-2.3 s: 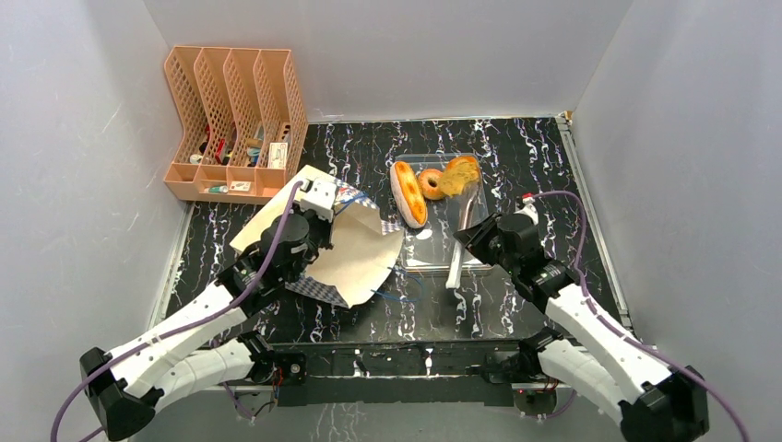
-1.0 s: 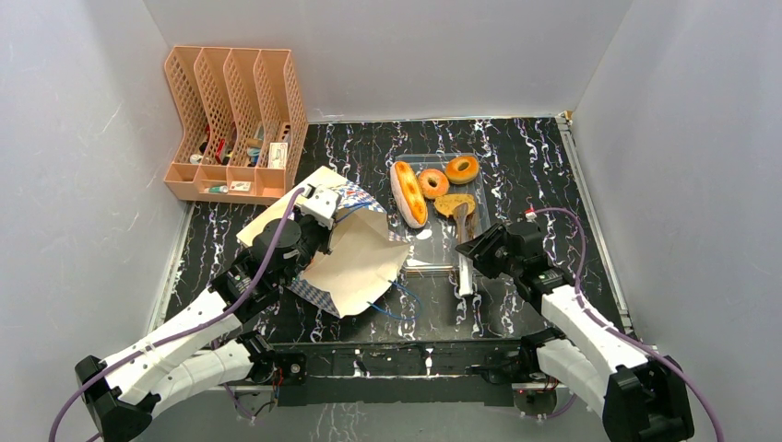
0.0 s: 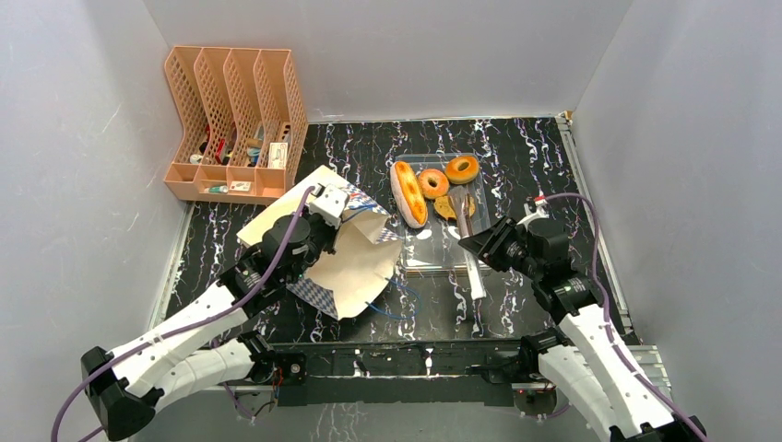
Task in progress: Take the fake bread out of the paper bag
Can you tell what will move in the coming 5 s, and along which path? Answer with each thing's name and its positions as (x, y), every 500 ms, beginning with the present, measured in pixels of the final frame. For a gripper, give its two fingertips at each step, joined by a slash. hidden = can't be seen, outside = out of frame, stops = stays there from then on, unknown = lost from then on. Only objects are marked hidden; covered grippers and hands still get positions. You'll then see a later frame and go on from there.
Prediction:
checkered paper bag: (321, 239) (329, 231) (332, 224) (331, 225) (328, 230) (325, 232) (324, 232) (321, 234) (317, 237) (313, 240) (309, 242)
metal tongs: (468, 243) (454, 222) (429, 255) (403, 272) (377, 276) (363, 279) (360, 280) (354, 278) (344, 272) (337, 274) (331, 278)
robot's left gripper: (340, 213)/(340, 213) (349, 199)/(349, 199) (355, 189)/(355, 189) (354, 186)/(354, 186) (345, 197)/(345, 197) (343, 208)/(343, 208) (343, 211)/(343, 211) (344, 213)/(344, 213) (338, 220)/(338, 220) stops
robot's right gripper: (462, 241)/(466, 245) (447, 221)/(452, 222) (413, 262)/(418, 261) (391, 301)/(395, 300) (369, 285)/(374, 284) (359, 282)/(364, 281) (354, 281)/(359, 280) (342, 279)/(347, 278) (338, 272)/(347, 271) (333, 275)/(341, 273) (326, 283)/(332, 283)

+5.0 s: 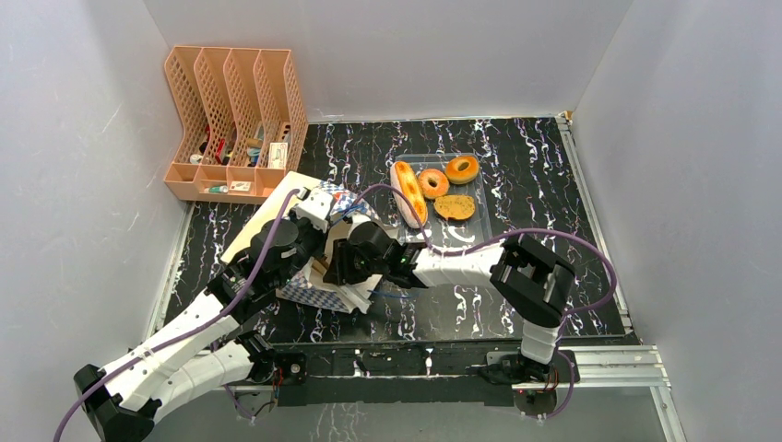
checkered paper bag: (309, 242) (314, 243) (327, 241) (334, 239) (330, 237) (328, 237) (335, 237) (344, 237) stops
metal tongs: (331, 278) (336, 293) (326, 294) (316, 285) (309, 279) (304, 277) (333, 273) (365, 269) (375, 273) (382, 282) (397, 290)
robot's left gripper: (333, 221)/(333, 221) (330, 211)/(330, 211) (336, 204)/(336, 204) (342, 213)/(342, 213) (339, 224)/(339, 224) (336, 227)/(336, 227) (333, 220)/(333, 220) (347, 199)/(347, 199) (387, 212)/(387, 212) (366, 229)/(366, 229) (362, 230)/(362, 230)
robot's right gripper: (325, 279)/(331, 278) (328, 294)/(333, 293) (312, 294)/(316, 295) (302, 278)/(307, 279) (301, 275)/(309, 276) (308, 273)/(310, 273) (347, 268)/(350, 268) (360, 261)/(362, 261) (363, 275)/(366, 275) (369, 281)/(371, 281) (387, 284)/(389, 284)

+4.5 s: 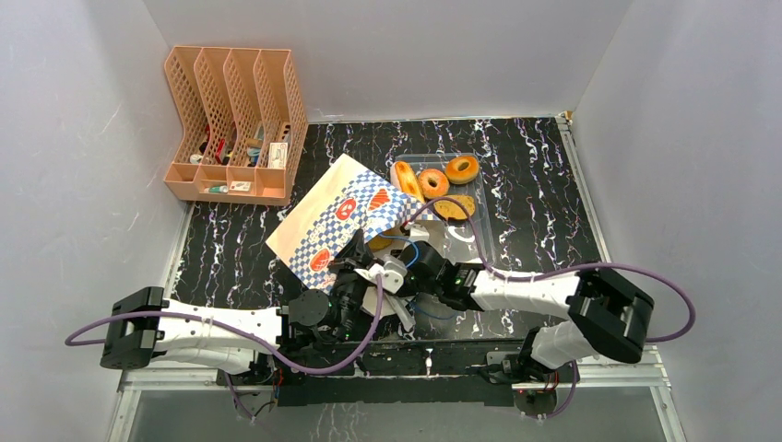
metal tongs: (384, 283) (398, 290) (413, 305) (420, 308) (426, 309) (420, 308) (419, 297) (419, 299) (416, 298) (413, 290) (408, 284)
robot's right gripper: (379, 284)/(382, 283) (393, 293)/(396, 293) (407, 312)/(410, 312) (413, 315)/(418, 315) (423, 313)/(428, 313) (413, 308)/(421, 310) (413, 300)/(421, 303) (413, 302)/(420, 306) (408, 296)/(415, 300) (403, 286)/(410, 291) (395, 281)/(402, 285)

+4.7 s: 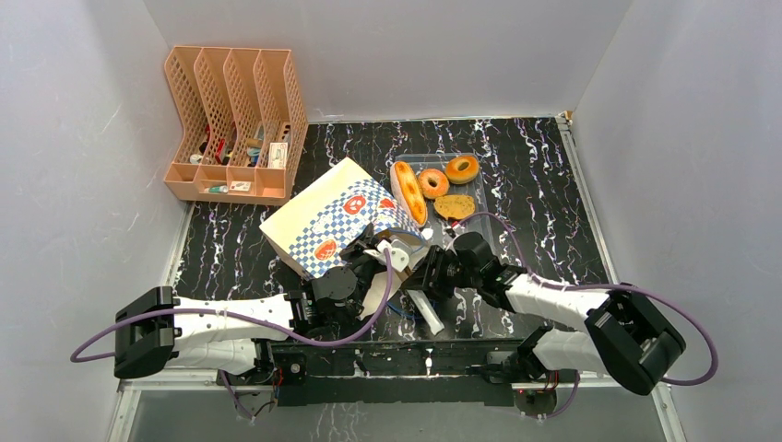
checkered paper bag: (343, 230) (343, 229) (342, 228) (342, 228) (340, 227) (347, 228) (333, 222) (316, 216) (309, 219) (306, 224) (304, 226)
metal tongs: (412, 286) (405, 283) (399, 279) (398, 278) (407, 276) (417, 278) (427, 271) (433, 263) (438, 250) (446, 241) (454, 239)
seeded bread slice: hidden hidden hidden hidden (386, 230) (392, 225) (402, 216) (411, 203) (422, 194) (437, 194) (444, 197)
robot's left gripper: (373, 225)/(373, 225) (375, 226)/(375, 226) (375, 228)/(375, 228) (372, 225)/(372, 225) (370, 215)/(370, 215) (362, 198)/(362, 198) (350, 190)/(350, 190) (338, 197)/(338, 197) (330, 202)/(330, 202) stops
robot's right gripper: (403, 286)/(410, 290) (395, 279)/(402, 284) (387, 275)/(394, 279) (388, 278)/(393, 282) (396, 273)/(399, 276) (411, 277)/(413, 280) (422, 281)/(425, 284) (426, 262)/(428, 265) (432, 242)/(435, 245) (443, 235)/(445, 239) (449, 238)/(452, 246)

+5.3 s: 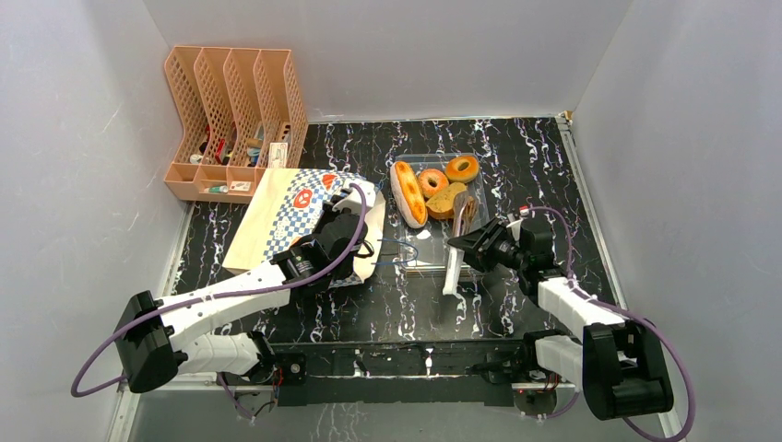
checkered paper bag: (304, 226) (303, 228) (305, 230) (308, 233) (311, 236) (314, 236) (318, 235) (320, 235) (318, 237) (316, 240) (313, 243)
metal tongs: (458, 244) (462, 248) (469, 249) (475, 249) (482, 249) (477, 250) (462, 252) (444, 258) (411, 279) (380, 299) (367, 299)
robot's left gripper: (329, 205)/(329, 205) (326, 207)/(326, 207) (328, 211)/(328, 211) (330, 213)/(330, 213) (333, 215)/(333, 215) (337, 216)/(337, 216) (341, 216)/(341, 216) (345, 212)/(345, 212) (351, 214)/(351, 214) (344, 224)/(344, 224) (341, 232)/(341, 232)
robot's right gripper: (450, 241)/(453, 248) (454, 246)/(458, 253) (460, 253)/(464, 260) (470, 252)/(473, 261) (473, 255)/(477, 264) (477, 247)/(481, 254) (472, 231)/(477, 235) (451, 245)/(455, 247) (416, 284)/(420, 285) (384, 303)/(389, 304) (348, 297)/(354, 298)

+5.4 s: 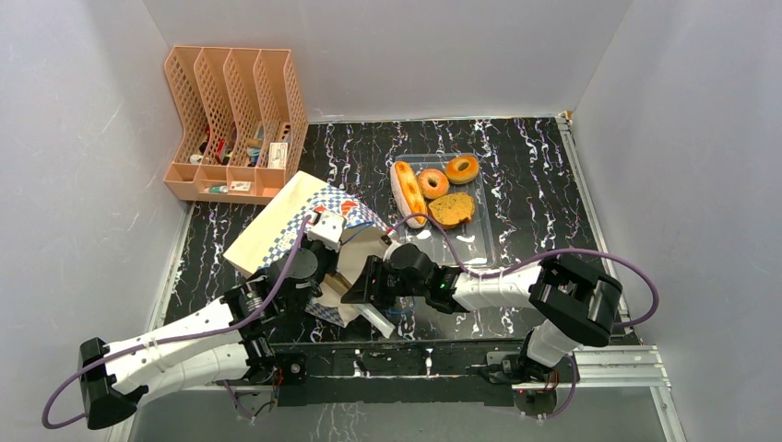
checkered paper bag: (310, 245) (309, 246) (308, 247) (305, 242) (304, 245) (304, 249) (302, 250) (302, 255) (301, 259) stops
metal tongs: (356, 299) (354, 307) (349, 311) (342, 301) (349, 290) (367, 279) (370, 284) (360, 296) (358, 300) (355, 304) (348, 309)
robot's left gripper: (338, 232)/(338, 232) (338, 233)/(338, 233) (337, 235)/(337, 235) (338, 238)/(338, 238) (336, 238)/(336, 238) (333, 239)/(333, 239) (330, 237)/(330, 237) (316, 234)/(316, 234) (316, 237)/(316, 237) stops
robot's right gripper: (343, 301)/(350, 304) (346, 310)/(354, 313) (339, 313)/(347, 317) (328, 296)/(335, 301) (333, 290)/(340, 294) (364, 277)/(364, 277) (357, 292)/(359, 292) (337, 303)/(342, 305) (346, 306)/(352, 309) (346, 314)/(353, 317) (333, 313)/(341, 316)

